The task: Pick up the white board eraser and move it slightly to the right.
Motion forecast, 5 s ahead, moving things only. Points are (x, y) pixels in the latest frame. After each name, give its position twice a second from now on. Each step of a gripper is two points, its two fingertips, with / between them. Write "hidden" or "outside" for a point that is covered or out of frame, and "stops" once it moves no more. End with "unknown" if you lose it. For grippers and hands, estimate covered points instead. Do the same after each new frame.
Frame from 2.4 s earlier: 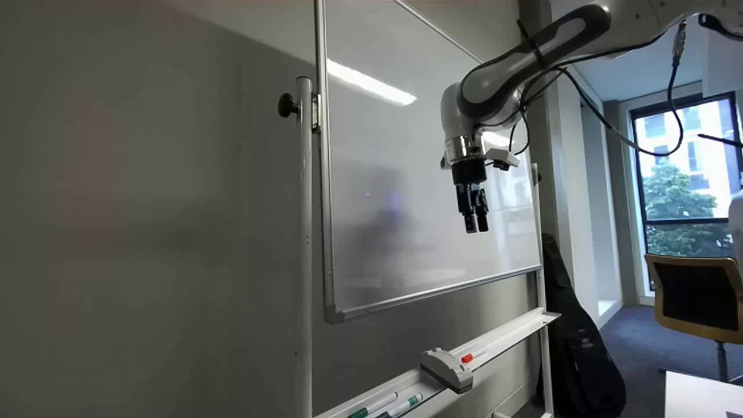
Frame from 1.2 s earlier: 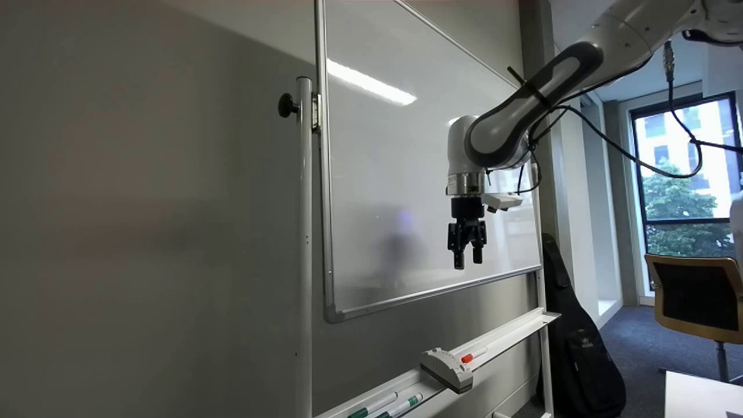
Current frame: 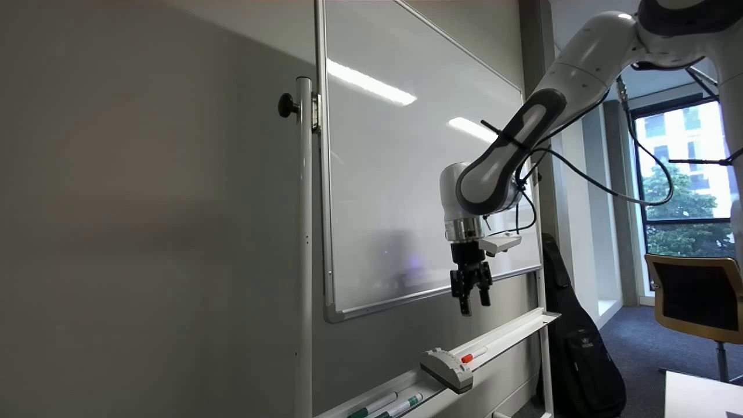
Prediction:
gripper: (485, 306)/(467, 316) (482, 340)/(465, 352) (476, 355)/(458, 369) (477, 359)/(459, 373) (473, 372)/(455, 387) (474, 372)/(456, 387) (474, 372)/(457, 387) (474, 373)/(457, 388) (474, 373)/(457, 388) (475, 367)/(458, 382) (472, 350)/(455, 363)

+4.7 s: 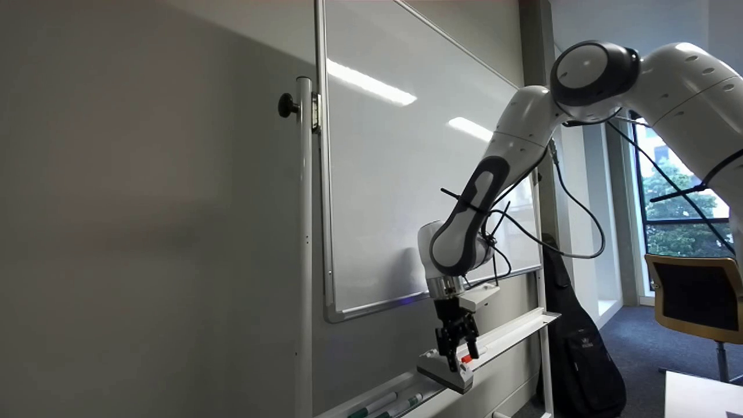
gripper: (474, 359)/(457, 374) (472, 345)/(454, 358) (475, 346)/(458, 359) (475, 347)/(458, 359) (475, 347)/(458, 359) (472, 346)/(454, 359) (470, 348)/(451, 360) (464, 355)/(446, 367) (463, 359)/(445, 372) (463, 366)/(446, 379) (460, 373)/(449, 382)

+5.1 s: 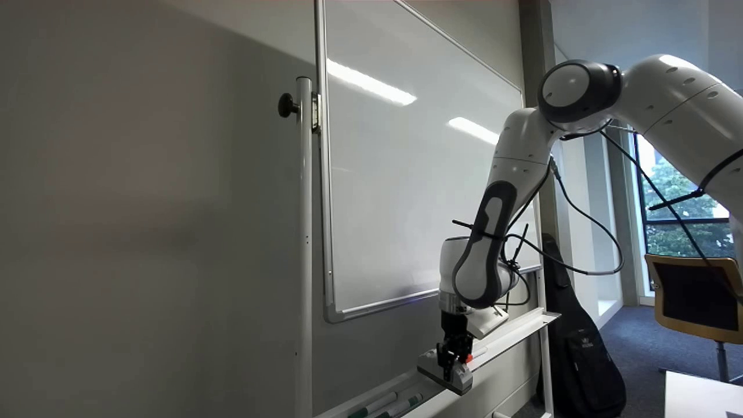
grey whiteboard eraser: (445, 372) (445, 356) (452, 337) (465, 330) (479, 327) (492, 327) (498, 329) stops
gripper: (460, 373)/(449, 382) (458, 359)/(446, 367) (463, 337)/(452, 344) (479, 330)/(467, 337) (493, 329)/(481, 335) (506, 326)/(493, 331) (513, 329)/(501, 334) stops

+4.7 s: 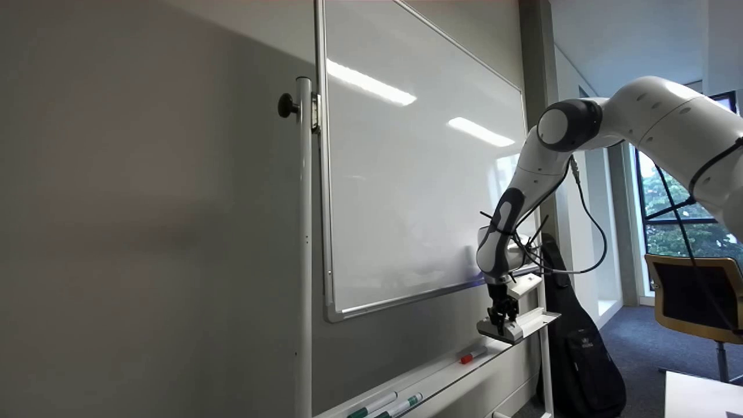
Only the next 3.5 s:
gripper: (514, 329)/(504, 336) (509, 330)/(499, 337) (508, 334)/(499, 341) (510, 332)/(497, 342) (510, 331)/(496, 341) (512, 332)/(496, 342) (525, 328)/(510, 337) (518, 308)/(505, 317)

